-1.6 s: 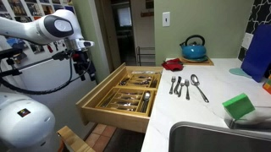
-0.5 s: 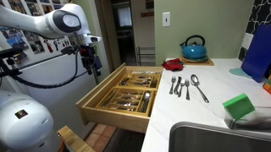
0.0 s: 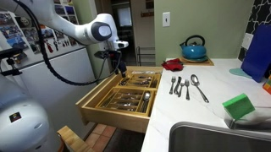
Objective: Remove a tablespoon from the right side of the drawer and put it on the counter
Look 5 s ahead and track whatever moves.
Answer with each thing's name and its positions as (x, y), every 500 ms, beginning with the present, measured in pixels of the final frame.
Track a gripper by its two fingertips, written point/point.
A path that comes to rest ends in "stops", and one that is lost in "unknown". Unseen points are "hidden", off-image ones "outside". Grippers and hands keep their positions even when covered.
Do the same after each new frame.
gripper: (124, 77)/(118, 75) (136, 81)/(131, 79) (137, 81)/(132, 79) (141, 81)/(137, 80) (145, 86)/(142, 85) (146, 89)/(144, 88) (147, 91)/(146, 89) (148, 93)/(145, 91) (149, 95)/(146, 92) (149, 96)/(146, 94) (148, 97)/(146, 95)

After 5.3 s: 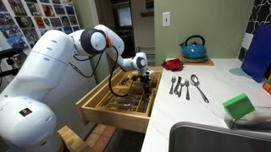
silver tablespoon: (145, 102) (145, 102) (145, 102) (144, 101) (143, 97) (143, 89) (146, 81) (156, 81) (165, 81) (166, 83) (166, 85)
gripper: (148, 97)/(147, 96) (148, 97)/(147, 96) (147, 95)/(147, 95) (147, 92)/(147, 92) (145, 85)/(145, 85) (144, 79)/(144, 79) (146, 72)/(146, 72) (155, 69)/(155, 70) (164, 73)/(163, 74) (165, 76)/(165, 76) (164, 77)/(164, 78)

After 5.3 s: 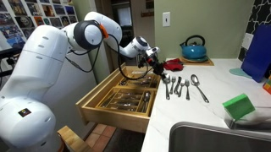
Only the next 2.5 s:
gripper: (165, 77)/(165, 78) (166, 77)/(165, 78) (167, 75)/(164, 78) (159, 72)/(155, 76) (140, 68)/(134, 71) (130, 72)/(124, 75)

